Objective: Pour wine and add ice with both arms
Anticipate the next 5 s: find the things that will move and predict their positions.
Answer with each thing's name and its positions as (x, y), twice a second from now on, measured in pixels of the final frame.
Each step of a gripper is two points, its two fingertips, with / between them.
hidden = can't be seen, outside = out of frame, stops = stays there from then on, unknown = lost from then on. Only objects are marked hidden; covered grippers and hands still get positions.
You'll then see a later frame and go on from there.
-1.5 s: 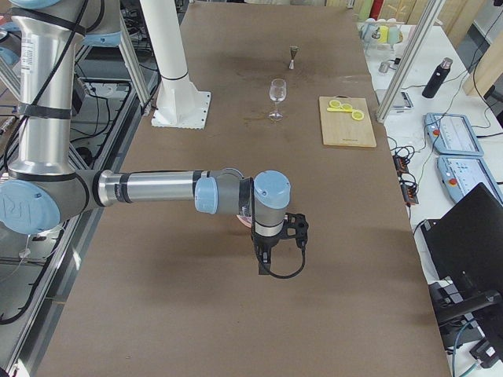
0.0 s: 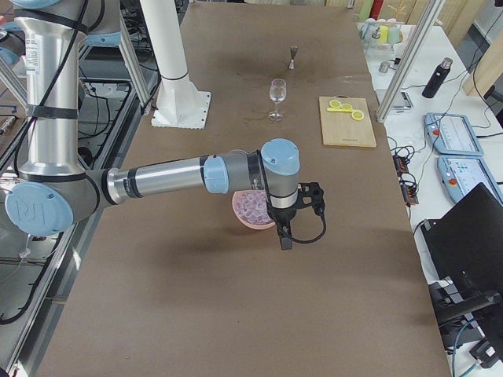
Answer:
robot's left gripper: outside outside outside (306, 3)/(299, 8) (302, 14)/(297, 18) (296, 21)/(292, 25) (292, 28)/(288, 34) (288, 38)/(285, 46) (290, 45)/(289, 54) (292, 50)/(290, 59) (292, 55)/(291, 63)

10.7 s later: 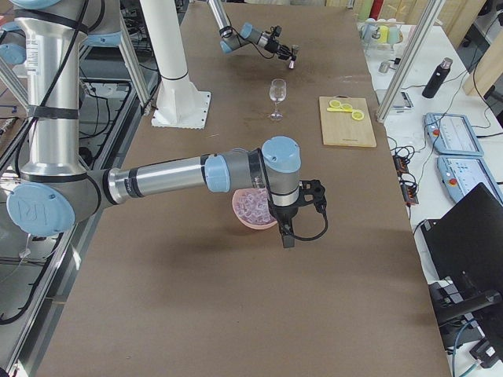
steel jigger: (293, 57) (290, 59) (286, 62) (282, 65) (274, 68) (273, 69) (274, 69) (275, 68) stops
robot's left gripper: (294, 61)/(294, 62) (295, 59)/(295, 61) (293, 63)/(292, 64) (285, 70)/(283, 72) (275, 75)/(272, 76) (273, 73)/(270, 74) (276, 77)/(272, 78) stops

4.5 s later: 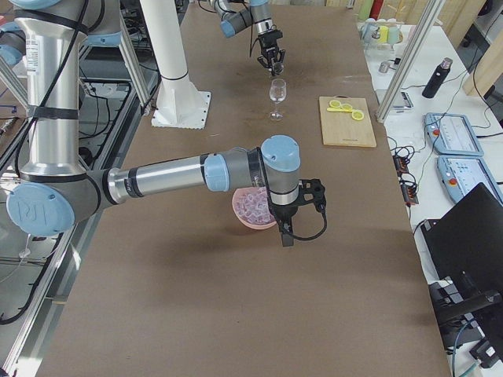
robot's left gripper: (277, 77)/(273, 78) (280, 77)/(276, 78) (280, 73)/(276, 75) (282, 71)/(278, 73) (279, 74)/(275, 75) (279, 72)/(275, 74) (278, 70)/(275, 72) (279, 69)/(276, 72) (281, 70)/(278, 72) (283, 67)/(279, 70) (283, 64)/(279, 66)

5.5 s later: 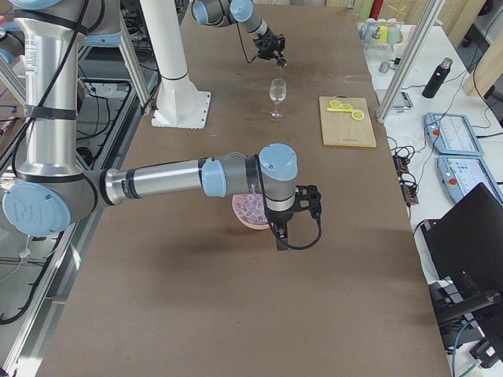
steel jigger: (281, 60) (280, 60) (279, 59) (277, 57) (278, 53) (284, 48) (290, 43) (293, 39) stops
robot's left gripper: (282, 60)/(278, 63) (281, 58)/(277, 60) (281, 59)/(277, 61) (280, 58)/(276, 61) (278, 54)/(275, 57) (288, 51)/(285, 53) (293, 46)/(290, 48) (291, 47)/(288, 49) (288, 50)/(285, 51) (289, 47)/(287, 48) (295, 43)/(293, 44)

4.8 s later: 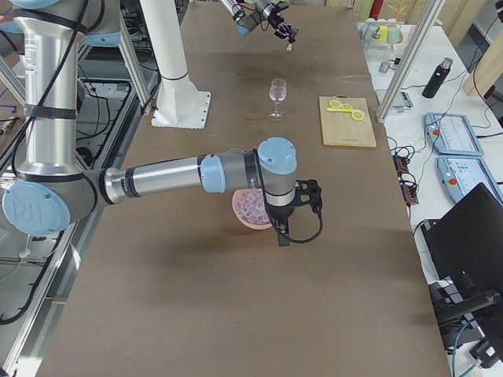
steel jigger: (292, 38) (294, 39) (296, 40) (297, 41) (294, 43) (291, 46) (290, 49) stops
robot's left gripper: (293, 45)/(291, 46) (297, 43)/(295, 44) (299, 44)/(298, 45) (298, 46)/(297, 47) (293, 50)/(292, 52) (291, 51)/(290, 53) (291, 51)/(290, 54) (292, 50)/(288, 54) (291, 47)/(285, 55) (286, 44)/(280, 52) (275, 43)/(268, 49)

